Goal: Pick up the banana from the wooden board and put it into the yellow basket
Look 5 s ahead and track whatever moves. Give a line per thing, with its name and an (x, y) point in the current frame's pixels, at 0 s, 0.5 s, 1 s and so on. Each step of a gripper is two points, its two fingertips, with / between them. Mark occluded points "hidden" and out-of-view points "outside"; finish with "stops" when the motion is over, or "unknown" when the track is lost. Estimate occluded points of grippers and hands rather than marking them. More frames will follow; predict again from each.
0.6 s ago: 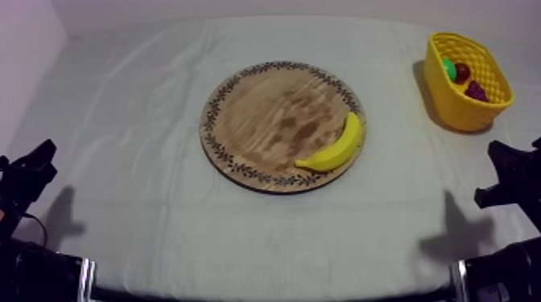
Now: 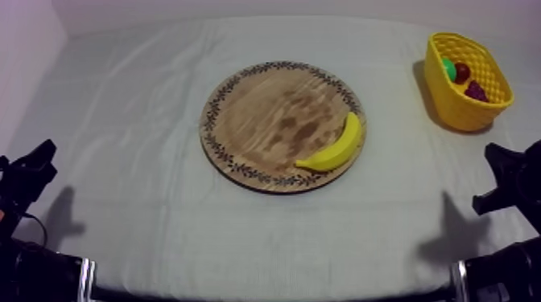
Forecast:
robot's right gripper: (495, 158)/(495, 158) (500, 151)/(500, 151) (519, 85)/(519, 84) (476, 15)/(476, 15) (404, 50)/(404, 50) (396, 85)/(402, 30) (389, 126)/(380, 68) (366, 150)/(354, 99) (357, 158)/(346, 112) (357, 163)/(346, 119) (355, 157)/(347, 124)

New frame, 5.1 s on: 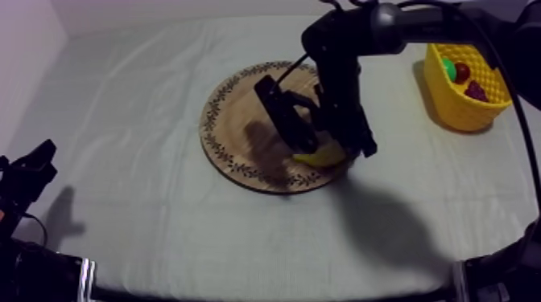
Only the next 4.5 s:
yellow banana: (334, 147) (356, 91) (377, 35) (408, 10) (453, 31) (476, 50) (469, 66) (464, 76) stops
green toy fruit: (447, 70) (447, 70) (447, 70) (447, 70) (447, 70) (448, 72) (449, 78) stops
robot's right gripper: (355, 154)/(347, 127) (356, 131)/(351, 112) (379, 65)/(379, 46) (430, 2)/outside (486, 19)/(496, 10) (492, 37)/(517, 18) outside (520, 16)/(526, 15) (513, 118)/(514, 118) (500, 159)/(500, 159)

